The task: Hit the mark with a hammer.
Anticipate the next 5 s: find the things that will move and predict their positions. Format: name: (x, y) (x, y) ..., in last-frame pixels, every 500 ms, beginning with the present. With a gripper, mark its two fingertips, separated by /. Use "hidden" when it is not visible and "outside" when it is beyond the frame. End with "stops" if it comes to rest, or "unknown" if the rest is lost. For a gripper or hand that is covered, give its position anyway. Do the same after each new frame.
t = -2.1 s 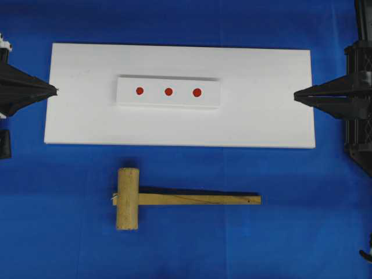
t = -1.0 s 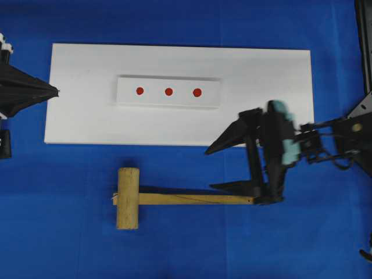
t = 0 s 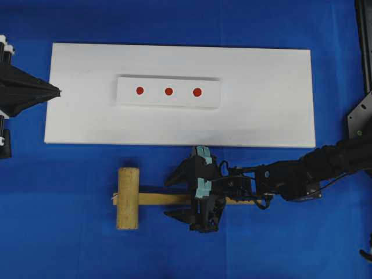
wooden mallet: (187, 199) (193, 189) (200, 178) (205, 150) (203, 125) (199, 102) (196, 78) (195, 73) stops
robot's left gripper: (58, 88)/(58, 92) (58, 87)/(58, 91) (58, 87)/(58, 91) (58, 87)/(58, 91) (59, 88)/(59, 92) (59, 86)/(59, 89) (59, 72)/(59, 76) (60, 69)/(60, 74) (61, 52)/(59, 90) (94, 53)/(95, 88) (135, 52)/(141, 85)
robot's right gripper: (163, 215)/(168, 181) (166, 202)/(166, 196) (172, 185)/(172, 179) (179, 161)/(179, 154) (178, 97)/(179, 90) (170, 84)/(170, 76) (168, 79)/(168, 72) stops

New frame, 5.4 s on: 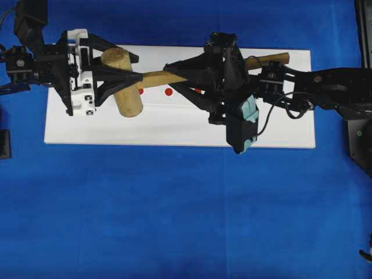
wooden mallet: (195, 74) (194, 75) (190, 80) (185, 84) (182, 88) (180, 90) (182, 89) (197, 85) (209, 80) (202, 84) (206, 83)
robot's left gripper: (140, 58)/(143, 74) (140, 58)/(143, 75) (138, 60)/(142, 77) (132, 62)/(135, 85) (131, 67)/(133, 91) (131, 69)/(133, 92) (131, 69)/(133, 93) (108, 58)/(111, 103) (80, 59)/(83, 104) stops
robot's right gripper: (169, 79)/(168, 72) (168, 81)/(167, 74) (172, 104)/(168, 59) (179, 120)/(177, 74) (177, 109)/(180, 67) (178, 93)/(179, 85) (178, 92)/(178, 88) (196, 89)/(197, 85) (214, 82)/(215, 78) (198, 91)/(199, 88) (200, 88)/(201, 85)

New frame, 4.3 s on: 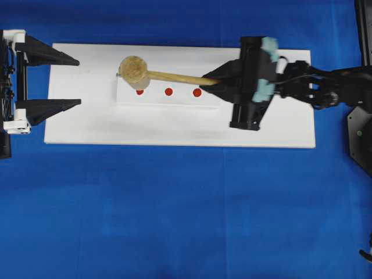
wooden mallet: (203, 81) (200, 89) (216, 73) (225, 88) (236, 95) (249, 93) (262, 92) (260, 96) (259, 85) (221, 90) (193, 94)
robot's right gripper: (202, 85)/(203, 82) (200, 93)/(201, 90) (216, 77)/(217, 74) (230, 85)/(231, 81) (228, 100)/(229, 97) (249, 88)/(250, 85) (257, 99)/(258, 96) (255, 100)/(256, 97) (256, 90)/(257, 87) (222, 93)/(223, 90) (189, 97)/(190, 94)

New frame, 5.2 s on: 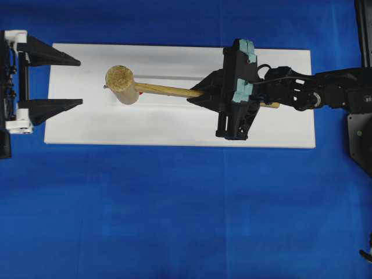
wooden mallet: (192, 94) (192, 94) (192, 94) (193, 93) (193, 93) (192, 99) (190, 105) (189, 109) (189, 107) (193, 105) (211, 104)
robot's left gripper: (81, 59)/(84, 104) (119, 59)/(123, 104) (133, 56)/(139, 100) (137, 63)/(141, 87) (138, 65)/(141, 89) (134, 71)/(139, 91) (128, 83)/(136, 85) (129, 96)/(136, 99) (130, 95)/(137, 100) (127, 93)/(140, 103) (107, 86)/(117, 105)
robot's right gripper: (189, 98)/(190, 94) (189, 98)/(190, 95) (189, 98)/(190, 95) (189, 97)/(190, 94) (190, 101)/(191, 97) (187, 120)/(192, 79) (184, 120)/(187, 78) (178, 115)/(179, 84) (181, 108)/(181, 101) (181, 109)/(181, 102) (201, 107)/(202, 100)

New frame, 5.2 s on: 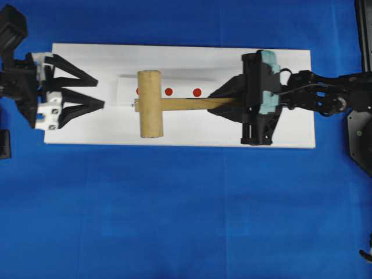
wooden mallet: (221, 103) (230, 104) (217, 150) (201, 198) (190, 199) (183, 200) stops
robot's left gripper: (99, 82)/(106, 106) (93, 75)/(97, 111) (90, 69)/(95, 105) (90, 69)/(95, 105) (90, 69)/(95, 105) (89, 70)/(94, 105) (89, 69)/(94, 104) (89, 69)/(94, 104) (89, 68)/(94, 104) (81, 64)/(85, 102) (68, 60)/(71, 101)
robot's right gripper: (211, 107)/(212, 101) (220, 107)/(221, 101) (217, 154)/(219, 148) (196, 202)/(196, 195) (179, 201)/(180, 194) (178, 201)/(179, 195) (178, 201)/(180, 195) (179, 213)/(187, 178) (205, 197)/(208, 157) (267, 132)/(268, 91) (288, 110)/(293, 75)

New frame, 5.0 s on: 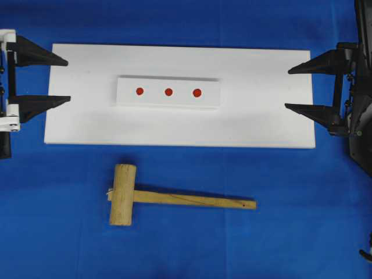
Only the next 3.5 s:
robot's left gripper: (68, 60)/(71, 101) (54, 66)/(57, 105) (53, 69)/(56, 107) stops
robot's right gripper: (288, 110)/(293, 75) (291, 110)/(296, 78) (292, 116)/(295, 85) (291, 115)/(295, 83) stops

